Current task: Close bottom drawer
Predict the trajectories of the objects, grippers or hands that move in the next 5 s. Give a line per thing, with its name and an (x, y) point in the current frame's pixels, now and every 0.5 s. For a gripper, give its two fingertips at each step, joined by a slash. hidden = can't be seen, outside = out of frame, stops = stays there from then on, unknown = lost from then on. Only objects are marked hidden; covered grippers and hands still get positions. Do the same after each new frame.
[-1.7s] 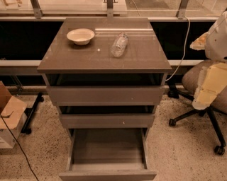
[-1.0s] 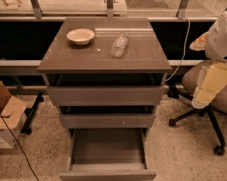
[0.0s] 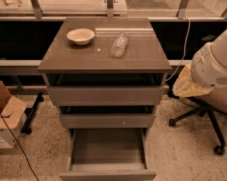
robot gripper with yellow fingers: (174, 89)/(175, 94) (170, 103)/(171, 107) (166, 116)/(167, 120) (166, 121)/(167, 126) (164, 125)/(165, 130) (160, 132)/(162, 137) (159, 140)/(160, 144) (157, 147)/(159, 152) (155, 154)/(156, 158) (152, 160)/(153, 164) (148, 166)/(150, 170)

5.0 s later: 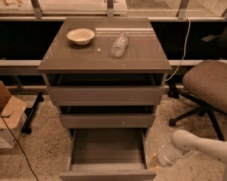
grey bottom drawer: (108, 155) (108, 155) (108, 155) (108, 155) (108, 154) (108, 154) (108, 152) (108, 147) (108, 144) (108, 144) (108, 142)
robot gripper with yellow fingers: (148, 166)/(150, 170) (146, 170)/(148, 174) (144, 175)/(146, 178) (142, 178)/(143, 180) (141, 179)/(143, 180) (141, 179)/(142, 180) (139, 178)/(141, 180) (136, 174)/(137, 178) (132, 171)/(134, 174) (130, 168)/(131, 171) (126, 160)/(126, 164)

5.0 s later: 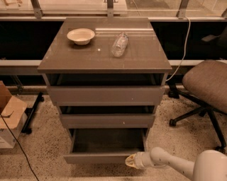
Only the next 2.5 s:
grey bottom drawer: (108, 142) (108, 139) (108, 137) (108, 135) (108, 133) (108, 133)
robot gripper with yellow fingers: (126, 160)/(126, 164) (125, 157)/(125, 159) (123, 153)/(124, 156) (122, 149)/(123, 152) (122, 146)/(123, 149) (121, 146)/(122, 150)

